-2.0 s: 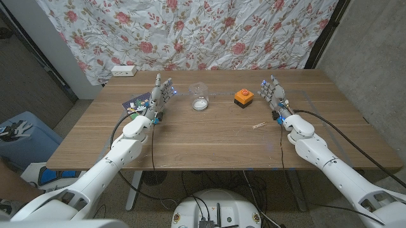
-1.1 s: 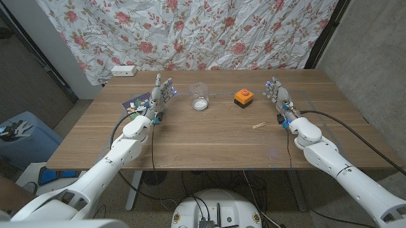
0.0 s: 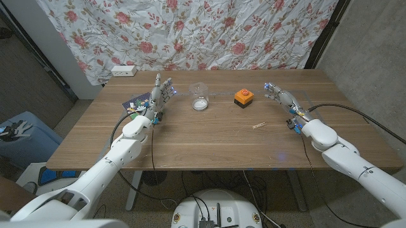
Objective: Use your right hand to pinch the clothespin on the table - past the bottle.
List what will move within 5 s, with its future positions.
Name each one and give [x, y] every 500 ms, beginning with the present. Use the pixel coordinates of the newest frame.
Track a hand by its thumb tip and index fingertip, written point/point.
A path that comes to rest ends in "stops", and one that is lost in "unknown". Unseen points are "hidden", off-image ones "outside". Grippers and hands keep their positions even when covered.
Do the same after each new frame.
right robot hand: [270, 83]/[265, 84] [265, 90]/[262, 87] [261, 97]/[259, 89] [261, 105]/[258, 92] [262, 111]/[258, 96] [265, 115]/[258, 100] [267, 117]/[259, 102] [269, 119]/[260, 104] [271, 121]/[260, 107] [271, 124]/[261, 110] [271, 128]/[259, 115]

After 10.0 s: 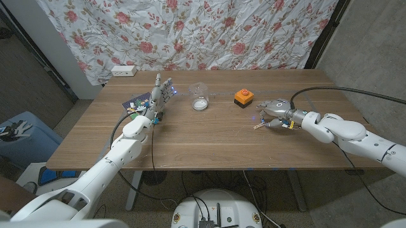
wooden clothespin: [260, 125] [261, 125] [261, 122] [261, 119] [260, 117] [258, 115] [257, 114] stops
right robot hand: [265, 125]/[263, 122] [266, 125]/[264, 122] [267, 122]/[265, 119] [267, 119]/[265, 117] [266, 118]/[265, 115] [265, 117]/[263, 115] [264, 117]/[262, 114] [263, 117]/[261, 114] stops

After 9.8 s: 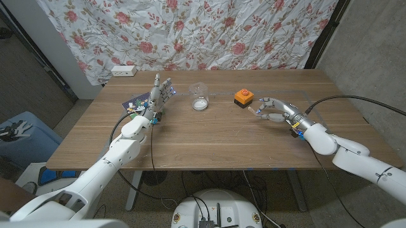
wooden clothespin: [254, 111] [255, 112] [255, 112] [255, 114] [255, 116] [256, 118] [255, 120] stops
right robot hand: [261, 116]/[257, 113] [261, 116]/[259, 112] [261, 115]/[259, 112] [261, 115]/[259, 112] [262, 117]/[260, 114] [263, 119]/[260, 116] [262, 121]/[260, 117] [261, 122]/[259, 118] stops

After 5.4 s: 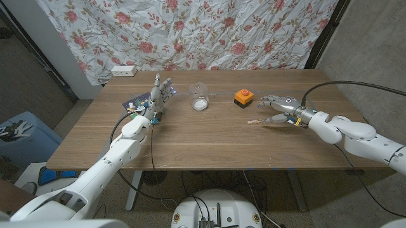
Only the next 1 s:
right robot hand: [264, 122]/[259, 106] [261, 111]/[261, 98] [263, 103]/[265, 90]

